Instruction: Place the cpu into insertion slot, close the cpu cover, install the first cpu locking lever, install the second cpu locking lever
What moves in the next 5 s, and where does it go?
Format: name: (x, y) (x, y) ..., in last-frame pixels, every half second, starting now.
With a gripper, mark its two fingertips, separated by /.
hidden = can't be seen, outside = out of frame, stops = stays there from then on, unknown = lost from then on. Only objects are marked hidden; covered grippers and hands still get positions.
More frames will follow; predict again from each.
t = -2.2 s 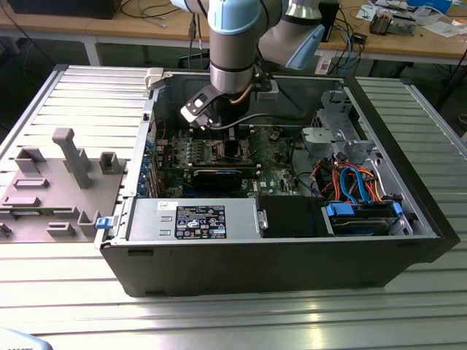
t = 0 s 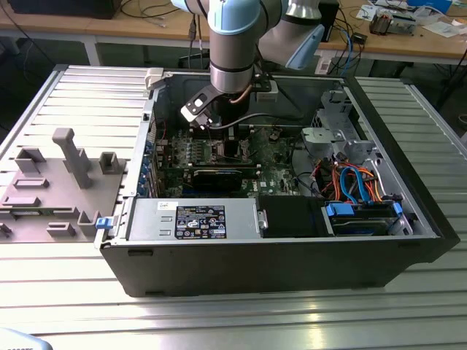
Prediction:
gripper: (229, 159)/(228, 146) (229, 160)/(228, 144) (229, 160)/(228, 144) (229, 158)/(228, 142) (230, 156)/(229, 141) (230, 153)/(230, 146) stops

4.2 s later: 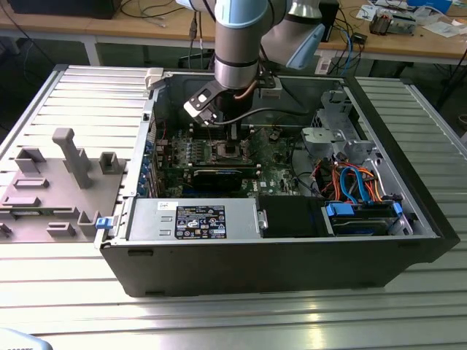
gripper: (229, 152)/(229, 152) (231, 151)/(231, 151) (232, 149)/(232, 149) (233, 145)/(233, 145) (234, 138)/(234, 138) (235, 132)/(235, 132) (235, 128)/(235, 128) (235, 128)/(235, 127) (235, 127)/(235, 127) (237, 128)/(237, 127) (241, 128)/(241, 127)

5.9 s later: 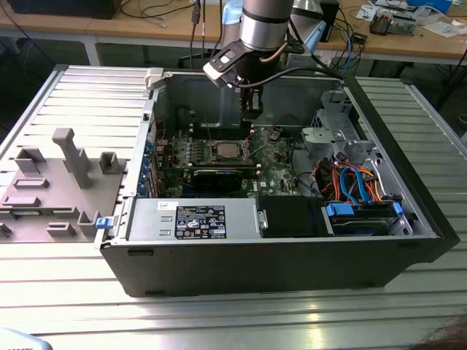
gripper: (244, 128)/(244, 127) (246, 128)/(246, 128) (249, 128)/(249, 128) (253, 128)/(253, 128) (255, 128)/(255, 128) (258, 130)/(258, 129) (260, 130)/(260, 130) (265, 131)/(265, 131) (268, 131)/(268, 131) (271, 132)/(271, 131) (274, 132)/(274, 131)

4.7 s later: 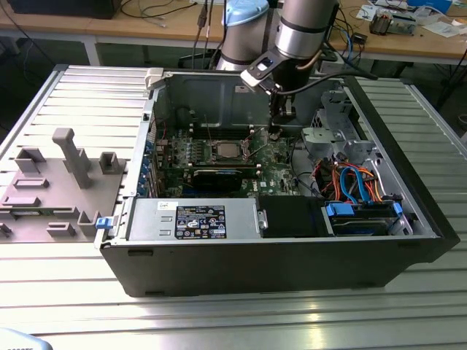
metal CPU socket cover: (252, 147) (252, 147) (252, 147) (250, 145) (248, 143) (245, 143) (241, 144) (237, 146) (233, 147) (229, 149) (229, 149)
gripper: (272, 132)/(272, 131) (275, 132)/(275, 132) (275, 134)/(275, 134) (274, 136)/(274, 136) (266, 136)/(266, 136) (261, 136)/(261, 136) (255, 136)/(255, 136) (249, 136)/(249, 136) (245, 136)/(245, 136) (239, 137)/(239, 136) (235, 137)/(235, 137)

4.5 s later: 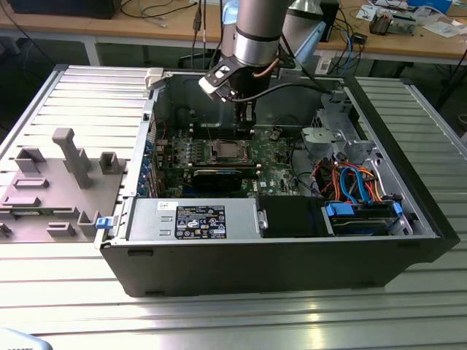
gripper: (239, 137)/(239, 136) (235, 137)/(235, 137) (232, 138)/(232, 138) (229, 139)/(229, 139) (227, 140)/(227, 140) (225, 142)/(225, 141) (224, 143)/(224, 143) (222, 144)/(222, 144) (220, 146)/(220, 146) (217, 151)/(217, 151) (221, 151)/(221, 150)

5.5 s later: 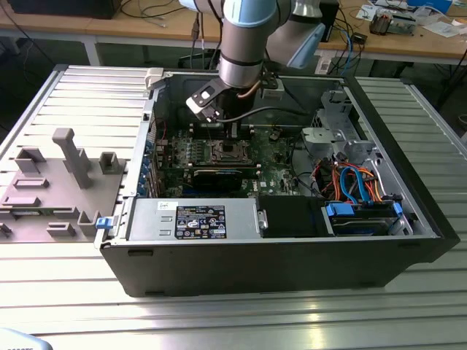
gripper: (227, 150)/(227, 150) (231, 148)/(231, 148) (234, 146)/(234, 146) (235, 143)/(235, 143) stops

